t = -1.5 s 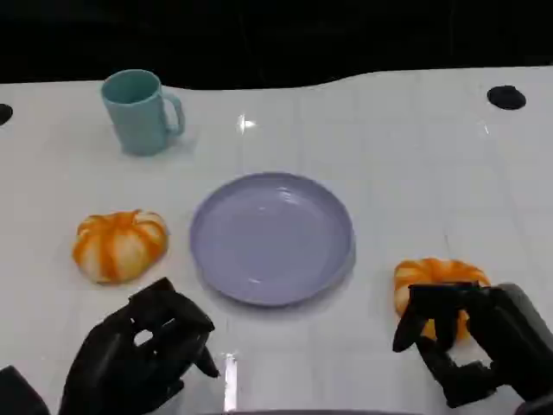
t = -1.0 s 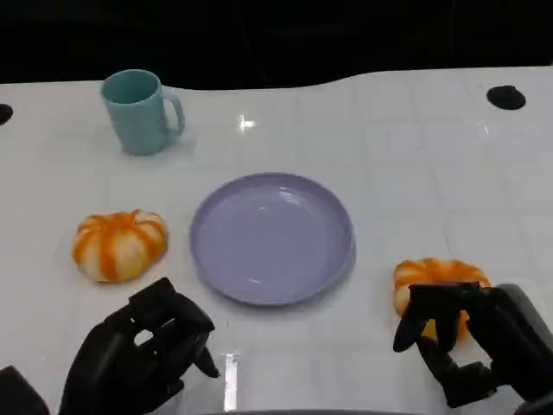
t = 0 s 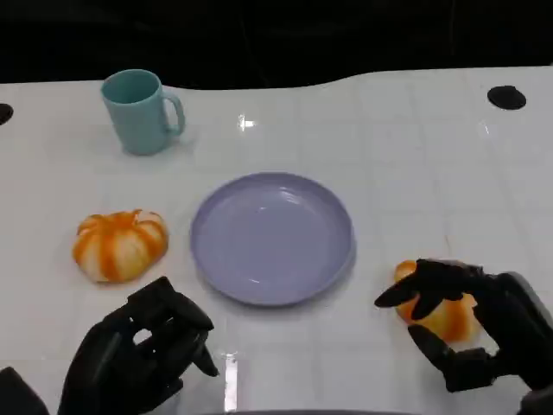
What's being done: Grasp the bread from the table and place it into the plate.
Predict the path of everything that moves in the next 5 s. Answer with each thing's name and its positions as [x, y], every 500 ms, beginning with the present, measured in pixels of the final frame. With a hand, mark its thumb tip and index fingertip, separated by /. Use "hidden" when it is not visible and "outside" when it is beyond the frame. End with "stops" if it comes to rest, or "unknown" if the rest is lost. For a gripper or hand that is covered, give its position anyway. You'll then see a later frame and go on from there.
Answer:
orange striped bread: [442, 299] [442, 299] [442, 299] [442, 299] [436, 280] [431, 259] [423, 245] [374, 215] [316, 208] [294, 226] [276, 260]
left robot hand: [216, 373]/[210, 326] [215, 374]/[209, 326] [216, 374]/[210, 326] [218, 374]/[211, 327] [219, 373]/[212, 325] [219, 371]/[213, 323] [220, 370]/[214, 323] [222, 371]/[216, 323] [225, 371]/[219, 323] [228, 373]/[222, 324] [230, 372]/[224, 323]
right robot hand: [411, 329]/[378, 303] [432, 348]/[387, 259] [441, 348]/[393, 260] [450, 348]/[399, 261] [434, 321]/[397, 251] [416, 292]/[394, 239] [406, 281]/[390, 237] [359, 253]/[341, 209] [303, 245]/[280, 202] [282, 254]/[253, 204] [276, 251]/[240, 182]

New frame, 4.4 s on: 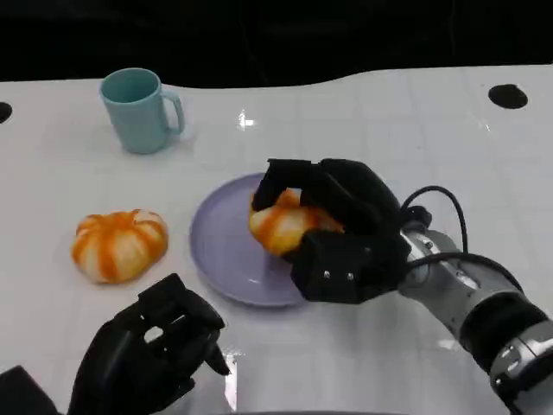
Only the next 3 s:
orange striped bread: [296, 220] [276, 260] stops
left robot hand: [227, 373]/[221, 324] [230, 372]/[224, 323] [229, 372]/[224, 323] [227, 370]/[221, 323] [224, 370]/[218, 322] [218, 369]/[211, 322] [216, 372]/[209, 324]
right robot hand: [283, 255]/[255, 207] [273, 248]/[238, 181] [299, 270]/[262, 198] [355, 296]/[324, 249] [400, 323]/[377, 321] [418, 336]/[397, 349] [424, 339]/[404, 351]

